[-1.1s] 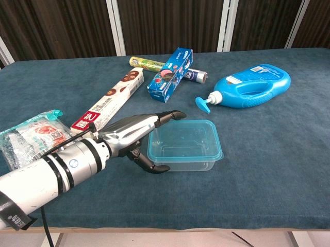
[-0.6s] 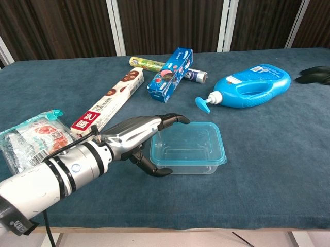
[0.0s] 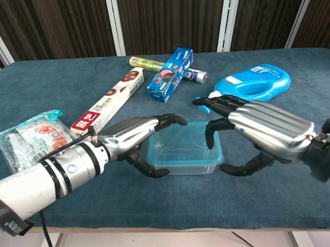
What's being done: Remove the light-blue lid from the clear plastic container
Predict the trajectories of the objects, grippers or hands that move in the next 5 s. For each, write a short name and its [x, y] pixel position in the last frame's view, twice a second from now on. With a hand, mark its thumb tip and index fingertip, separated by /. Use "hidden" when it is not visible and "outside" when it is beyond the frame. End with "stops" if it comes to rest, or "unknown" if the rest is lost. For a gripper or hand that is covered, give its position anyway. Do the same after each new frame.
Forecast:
light-blue plastic lid: [185, 144] [184, 144] [184, 144] [184, 142] [184, 140] [186, 140] [190, 142] [192, 137] [192, 126] [210, 117] [254, 105]
clear plastic container: [184, 150] [183, 151] [183, 151] [184, 149] [185, 147] [187, 151] [192, 155] [191, 151] [188, 143] [176, 146] [170, 153]
left robot hand: [169, 172]/[187, 123] [168, 172]/[187, 124] [168, 173]/[186, 125] [167, 173]/[185, 126] [167, 174]/[185, 127] [164, 179]/[186, 132] [167, 182]/[189, 133] [163, 174]/[184, 122] [156, 160]/[174, 103] [135, 145]/[153, 93] [117, 130]/[133, 81]
right robot hand: [220, 167]/[210, 148] [214, 168]/[207, 149] [212, 167]/[205, 148] [212, 160]/[206, 140] [211, 151]/[205, 131] [208, 142]/[204, 123] [204, 150]/[199, 135] [201, 151]/[197, 141] [200, 143]/[200, 135] [216, 129]/[217, 122] [254, 103]/[257, 98]

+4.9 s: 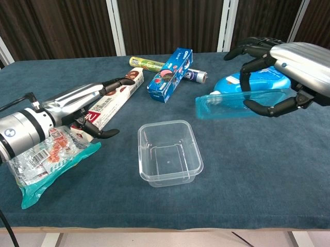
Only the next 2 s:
light-blue plastic lid: [243, 104] [299, 108] [285, 143] [281, 153] [281, 153]
left robot hand: [119, 131]/[135, 82] [109, 126]/[126, 77] [101, 127]/[119, 75] [51, 136]/[72, 84] [0, 152]/[19, 100]
right robot hand: [244, 102]/[247, 97] [295, 109]/[298, 103] [290, 163]/[256, 105] [309, 191]/[257, 129] outside

